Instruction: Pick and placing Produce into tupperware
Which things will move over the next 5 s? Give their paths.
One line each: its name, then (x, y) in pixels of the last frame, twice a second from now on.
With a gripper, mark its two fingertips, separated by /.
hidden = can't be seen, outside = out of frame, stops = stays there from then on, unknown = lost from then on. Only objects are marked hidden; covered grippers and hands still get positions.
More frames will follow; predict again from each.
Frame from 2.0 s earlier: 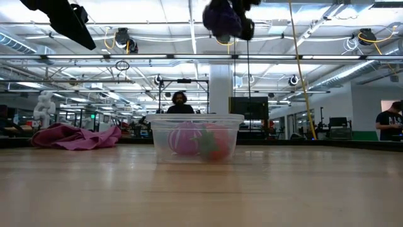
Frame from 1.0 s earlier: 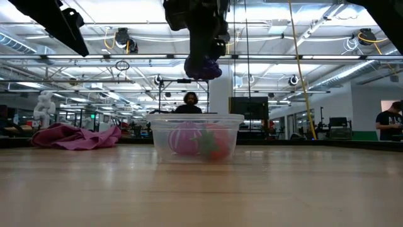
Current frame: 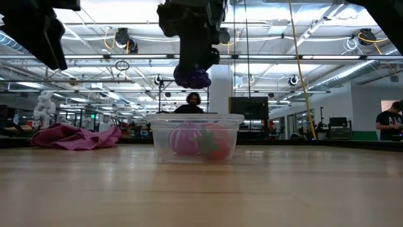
purple toy grapes: (192, 76) (200, 98) (208, 120) (206, 120) (204, 121) (204, 123) (206, 129) (208, 133) stops
robot's left gripper: (65, 70)/(56, 70) (64, 71)/(55, 71) (64, 71)/(55, 71) (66, 70)/(58, 70) (66, 70)/(58, 70) (66, 70)/(58, 70) (66, 70)/(58, 70) (66, 69)/(58, 70) (64, 48)/(55, 38) (64, 35)/(54, 20) (69, 21)/(59, 2)
robot's right gripper: (185, 77)/(191, 86) (187, 89)/(193, 97) (202, 122)/(207, 126) (200, 122)/(205, 126) (195, 121)/(200, 125) (195, 117)/(202, 126) (192, 104)/(200, 115) (216, 64)/(222, 81) (258, 42)/(263, 58) (271, 23)/(271, 23) outside

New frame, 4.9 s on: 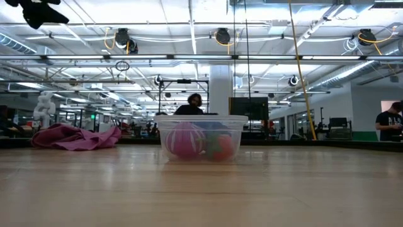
robot's left gripper: (70, 21)/(60, 2) (73, 25)/(60, 6) (94, 41)/(86, 25) (107, 52)/(103, 40) (114, 68)/(109, 55) (123, 75)/(120, 63) (130, 63)/(127, 51) (111, 59)/(104, 44) (104, 58)/(94, 43) (100, 53)/(89, 37) (99, 53)/(87, 36)
robot's right gripper: outside outside outside outside (361, 10)/(355, 15) (324, 49)/(321, 51) (323, 58)/(320, 60) (322, 49)/(319, 51) stops

